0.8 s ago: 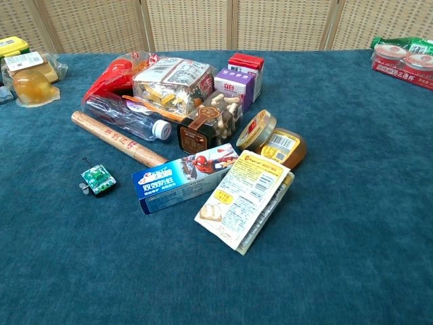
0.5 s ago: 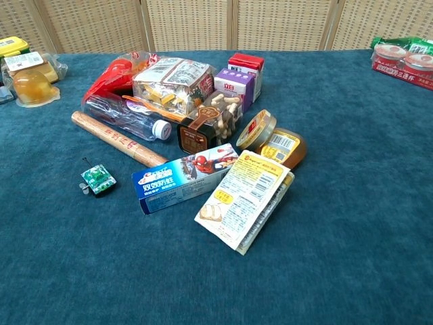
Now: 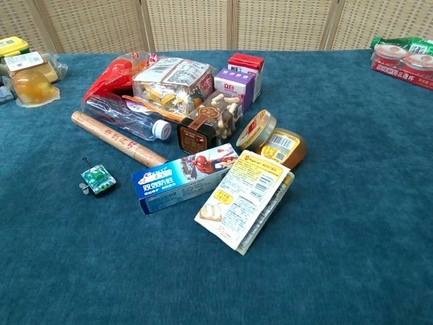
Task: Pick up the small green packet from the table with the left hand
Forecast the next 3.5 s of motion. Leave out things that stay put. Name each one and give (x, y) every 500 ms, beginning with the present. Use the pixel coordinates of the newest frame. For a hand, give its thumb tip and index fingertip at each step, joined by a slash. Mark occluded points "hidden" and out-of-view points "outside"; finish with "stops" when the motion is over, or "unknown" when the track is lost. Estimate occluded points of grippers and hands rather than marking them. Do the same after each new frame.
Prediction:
small green packet: (98, 181) (98, 181) (98, 181) (98, 181) (99, 181) (103, 180) (101, 173) (82, 125)
left robot hand: outside (22, 160)/(67, 123) (44, 177)/(92, 142) (65, 191)/(115, 157) (80, 188)/(126, 158) (88, 192)/(130, 167) (88, 187)/(120, 168) (69, 142)/(100, 121)

